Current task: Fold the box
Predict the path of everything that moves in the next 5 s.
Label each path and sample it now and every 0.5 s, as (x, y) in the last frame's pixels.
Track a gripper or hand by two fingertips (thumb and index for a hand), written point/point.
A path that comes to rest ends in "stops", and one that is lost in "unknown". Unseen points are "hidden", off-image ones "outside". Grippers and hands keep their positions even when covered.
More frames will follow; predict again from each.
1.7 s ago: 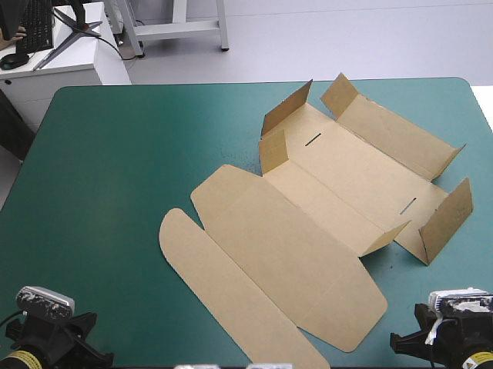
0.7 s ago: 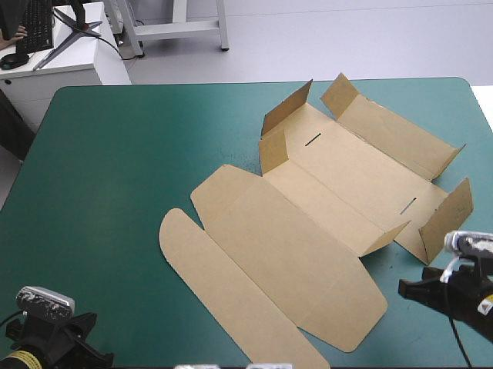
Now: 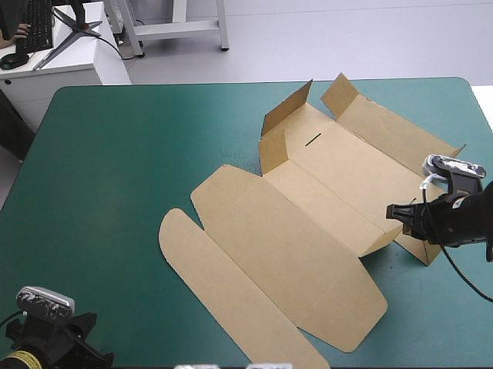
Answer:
brown cardboard box: (316, 220) (316, 220) (316, 220) (319, 222) (331, 213) (297, 209) (263, 219) (232, 232) (230, 239) (232, 245) (233, 246)
right gripper: (408, 229)/(431, 240) (388, 232)/(413, 247) (371, 235)/(394, 251) (383, 239)/(390, 243) (395, 193)/(400, 194) (342, 157)/(347, 154) (294, 155)/(296, 151) (251, 162)/(251, 157) (245, 161)/(245, 151) (248, 158)/(248, 142) (354, 119)/(367, 101)
human hand: (22, 25)/(30, 27) (21, 25)/(29, 26) (20, 25)/(28, 26) (20, 23)/(27, 24) (12, 45)/(23, 47) (13, 49)/(24, 52) stops

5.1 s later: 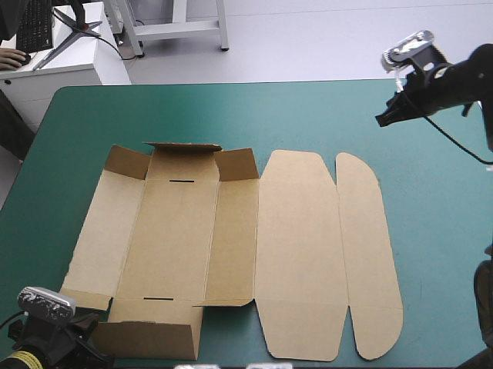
left gripper: (70, 331)/(96, 319) (67, 286)/(91, 280) (60, 210)/(82, 212) (31, 139)/(45, 145) (9, 162)/(13, 174) (31, 188)/(38, 207) (66, 229)/(61, 234) (95, 246)/(81, 241) (112, 246)/(95, 239) (114, 247)/(101, 240) (117, 249)/(107, 241)
right gripper: (391, 110)/(409, 92) (413, 178)/(432, 171) (427, 222)/(446, 222) (426, 219)/(445, 219) (424, 218)/(444, 218) stops
human hand: (15, 50)/(26, 54) (17, 37)/(27, 41) (20, 27)/(28, 29) (21, 23)/(30, 23) (22, 24)/(30, 24) (22, 24)/(30, 25) stops

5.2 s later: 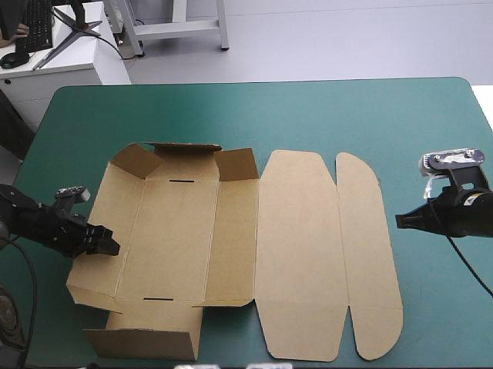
brown cardboard box: (235, 246) (235, 246) (237, 244) (272, 240) (298, 240) (306, 240) stops
left gripper: (119, 249)/(110, 242) (112, 249)/(110, 242) (121, 200)/(117, 195) (200, 172)/(200, 166) (258, 162)/(258, 155) (273, 162)/(273, 155) stops
right gripper: (421, 219)/(440, 219) (421, 219)/(440, 219) (421, 220)/(440, 220) (421, 223)/(440, 223) (421, 222)/(440, 222) (421, 220)/(440, 220) (425, 213)/(444, 214) (426, 201)/(446, 203) (426, 188)/(447, 191) (427, 169)/(447, 172) (423, 123)/(443, 124)

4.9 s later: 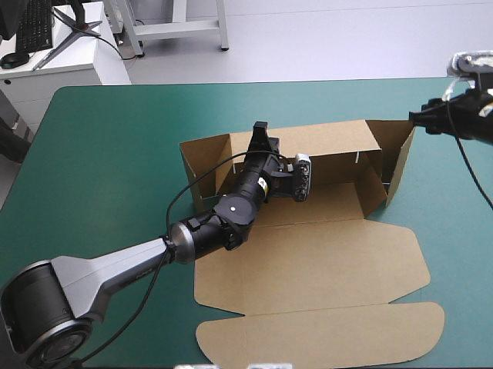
left gripper: (275, 163)/(275, 156) (275, 163)/(275, 156) (275, 163)/(275, 156) (274, 162)/(274, 155) (274, 162)/(274, 155) (274, 162)/(274, 155) (274, 162)/(274, 155) (275, 162)/(275, 154) (285, 168)/(287, 151) (296, 174)/(299, 147) (299, 177)/(301, 142)
right gripper: (428, 128)/(447, 128) (393, 101)/(422, 105) (388, 118)/(423, 122) (394, 141)/(420, 148) (381, 175)/(406, 177) (370, 184)/(387, 187) (355, 177)/(378, 182) (348, 172)/(369, 176) (348, 164)/(366, 168) (349, 157)/(363, 160) (349, 150)/(361, 152)

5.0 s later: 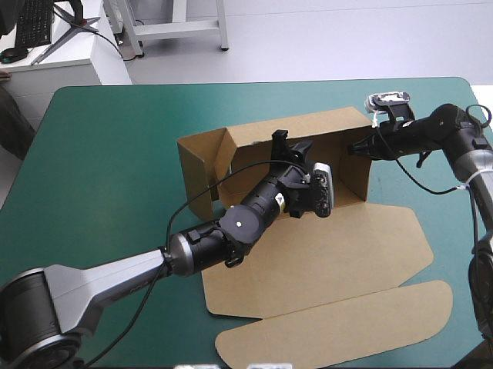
brown cardboard box: (310, 237) (308, 240) (304, 243) (288, 244) (279, 244) (279, 244) (279, 244) (287, 245) (307, 219) (313, 196) (306, 189)
left gripper: (306, 179)/(310, 144) (230, 150)/(209, 124) (159, 129)/(120, 112) (109, 147)/(80, 136) (79, 157)/(56, 150) (80, 156)/(57, 149) (83, 159)/(62, 153) (90, 162)/(72, 156) (78, 169)/(64, 162) (88, 174)/(81, 163) (113, 172)/(112, 159)
right gripper: (349, 150)/(360, 152) (352, 150)/(362, 151) (351, 151)/(360, 151) (332, 152)/(343, 151) (321, 137)/(339, 134) (324, 131)/(348, 126) (322, 164)/(345, 160) (326, 175)/(337, 172) (361, 151)/(368, 150) (379, 133)/(386, 132) (375, 127)/(382, 126)

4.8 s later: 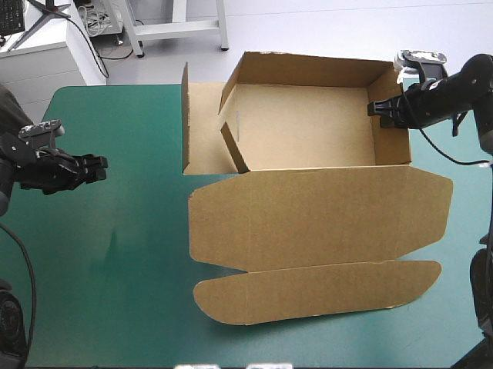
brown cardboard box: (310, 186) (297, 197) (283, 207) (257, 221) (242, 231) (234, 240) (227, 246) (225, 247) (241, 252) (252, 254) (252, 254)
left gripper: (105, 175)/(104, 162) (133, 163)/(131, 152) (160, 150)/(158, 142) (171, 142)/(169, 136) (176, 154)/(175, 149) (169, 176)/(168, 171) (158, 189)/(153, 186) (153, 192)/(142, 192) (175, 192)/(167, 192) (192, 191)/(185, 191) (198, 190)/(185, 188)
right gripper: (381, 125)/(388, 125) (361, 132)/(368, 131) (341, 139)/(348, 137) (309, 145)/(316, 143) (290, 150)/(297, 148) (280, 159)/(287, 157) (276, 166)/(283, 165) (278, 170)/(285, 169) (299, 180)/(306, 179) (314, 187)/(321, 187) (313, 187)/(327, 187)

